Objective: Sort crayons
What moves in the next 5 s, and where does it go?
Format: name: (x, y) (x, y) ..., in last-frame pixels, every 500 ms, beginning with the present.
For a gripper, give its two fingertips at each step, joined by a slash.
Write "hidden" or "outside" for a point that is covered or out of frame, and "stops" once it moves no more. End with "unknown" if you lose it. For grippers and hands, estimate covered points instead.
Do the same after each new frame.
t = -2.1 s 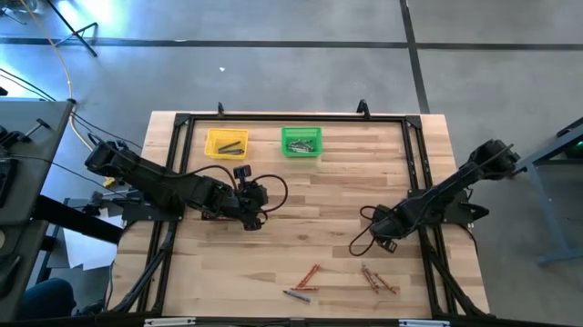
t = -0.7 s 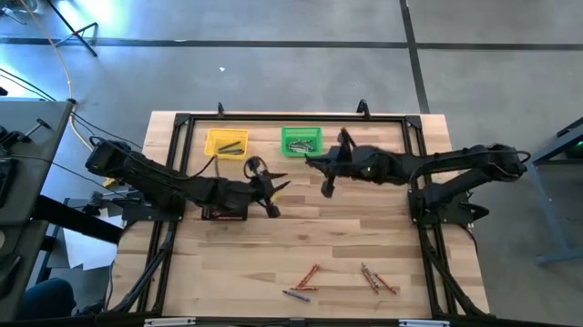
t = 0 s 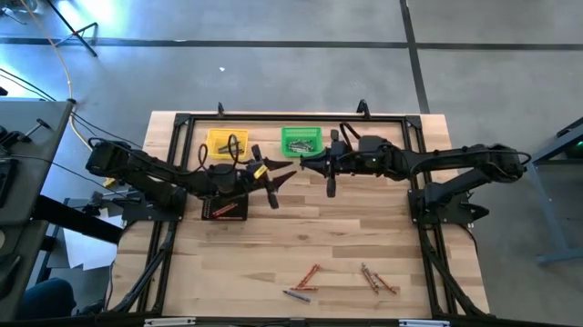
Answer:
dark gray crayon: (302, 163) (301, 163) (298, 163) (298, 163) (282, 151) hidden hidden hidden hidden hidden hidden
robot's left gripper: (294, 163)/(297, 171) (301, 162)/(306, 176) (302, 158)/(306, 169) (304, 162)/(304, 163) (287, 146)/(287, 147) (214, 141)/(215, 141) (222, 140)/(222, 141) (225, 144)/(227, 145) (232, 137)/(236, 140) (261, 153)/(262, 158) (267, 178)/(267, 183)
robot's right gripper: (301, 162)/(301, 162) (300, 161)/(300, 161) (296, 162)/(296, 162) (297, 163)/(297, 162) (312, 164)/(314, 157) (330, 171)/(332, 165) (328, 170)/(330, 164) (330, 171)/(333, 166) (352, 185)/(355, 181) (369, 227)/(374, 224) (377, 280)/(382, 277)

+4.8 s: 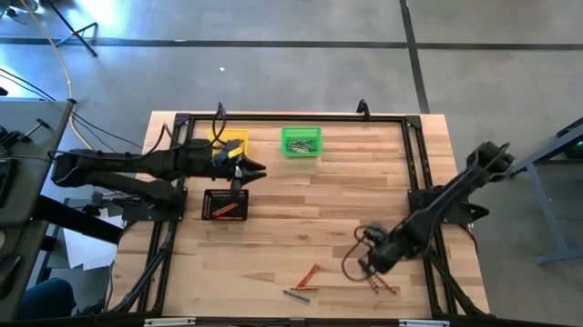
orange crayon: (385, 283) hidden hidden hidden hidden (347, 204) (327, 205) (314, 205) (308, 201) (301, 201) (301, 201)
robot's left gripper: (266, 169)/(267, 174) (267, 183)/(266, 189) (266, 187)/(266, 193) (266, 186)/(266, 192) (266, 186)/(266, 192) (289, 193)/(289, 199) (304, 197)/(302, 204) (307, 200)/(304, 213) (307, 193)/(306, 207) (307, 195)/(306, 204) (306, 199)/(306, 200)
robot's right gripper: (372, 261)/(377, 258) (385, 288)/(390, 285) (386, 286)/(391, 282) (389, 279)/(389, 278) (376, 259)/(376, 258) (351, 207)/(351, 207) (328, 202)/(328, 202) (314, 202)/(314, 202) (306, 203)/(306, 203) (301, 200)/(301, 200) (301, 202)/(302, 199)

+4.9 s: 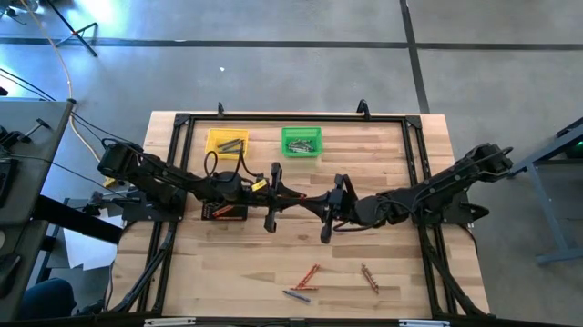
robot's left gripper: (306, 199)/(306, 199) (286, 190)/(286, 191) (225, 196)/(225, 196) (225, 198)/(226, 200) (225, 197)/(228, 202) (266, 210)/(267, 216) (272, 214)/(272, 221) stops
robot's right gripper: (301, 201)/(301, 200) (316, 212)/(318, 203) (326, 216)/(329, 208) (326, 215)/(330, 208) (335, 227)/(339, 220) (362, 257)/(369, 253) (368, 280)/(375, 276) (368, 280)/(375, 276) (362, 274)/(368, 269) stops

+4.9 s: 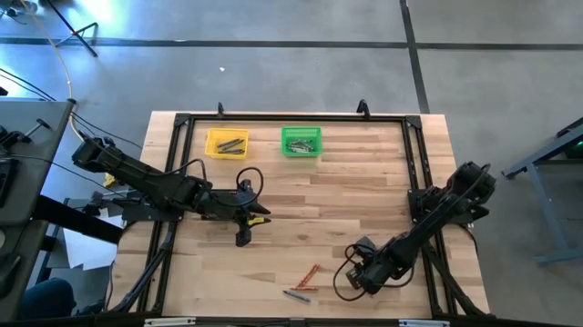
pale pink crayon: hidden hidden hidden hidden hidden (305, 229) (289, 235) (280, 240) (275, 243) hidden hidden
robot's left gripper: (271, 214)/(271, 221) (271, 214)/(271, 221) (270, 214)/(271, 221) (268, 217)/(268, 223) (271, 194)/(273, 201) (272, 189)/(273, 195) (266, 209)/(265, 215) (271, 222)/(269, 227) (268, 231)/(264, 236) (278, 233)/(274, 237) (278, 235)/(275, 238)
robot's right gripper: (358, 272)/(364, 268) (364, 265)/(366, 264) (366, 261)/(366, 261) (354, 243)/(354, 243) (343, 199)/(343, 198) (342, 197)/(342, 197) (342, 196)/(342, 196) (342, 197)/(342, 197) (342, 201)/(342, 201) stops

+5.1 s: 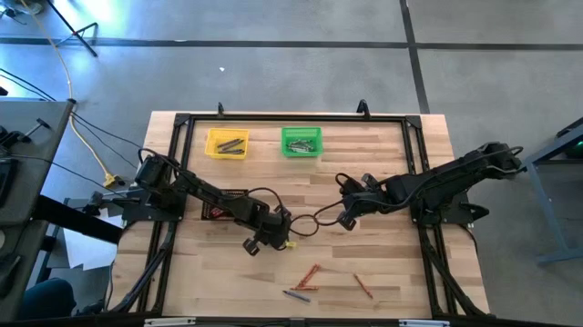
robot's left gripper: (277, 235)/(275, 237) (275, 234)/(275, 234) (279, 222)/(279, 222) (297, 164)/(297, 164) (300, 141)/(300, 141) (298, 139)/(299, 139) (298, 136)/(300, 141) (311, 168)/(310, 173) (278, 233)/(276, 239) (270, 253)/(267, 259) (275, 261)/(272, 268)
robot's right gripper: (342, 201)/(342, 201) (342, 202)/(342, 202) (343, 205)/(343, 205) (346, 195)/(346, 195) (347, 181)/(347, 181) (348, 172)/(348, 172) (348, 175)/(348, 175) (361, 210)/(361, 209) (355, 255)/(359, 251) (351, 281)/(355, 278) (360, 285)/(365, 282)

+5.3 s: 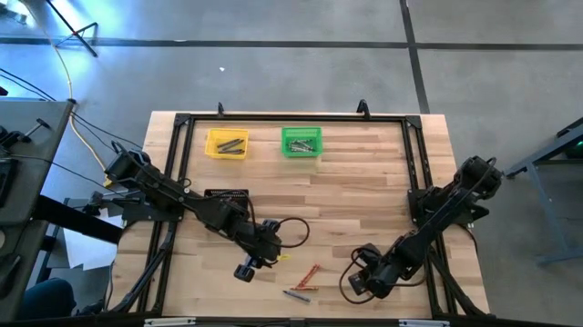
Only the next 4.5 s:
orange crayon: (363, 286) hidden hidden hidden hidden hidden hidden hidden hidden (339, 216)
robot's left gripper: (275, 261)/(272, 268) (275, 261)/(272, 268) (275, 261)/(272, 268) (276, 259)/(273, 266) (277, 257)/(273, 264) (277, 257)/(274, 264) (277, 257)/(274, 264) (277, 257)/(274, 264) (300, 233)/(299, 240) (323, 199)/(324, 207)
robot's right gripper: (360, 284)/(365, 282) (364, 286)/(369, 284) (364, 286)/(369, 283) (366, 274)/(372, 272) (367, 277)/(371, 275) (368, 277)/(368, 277) (368, 278)/(368, 278) (364, 276)/(365, 276) (339, 235)/(339, 235) (337, 211)/(337, 211)

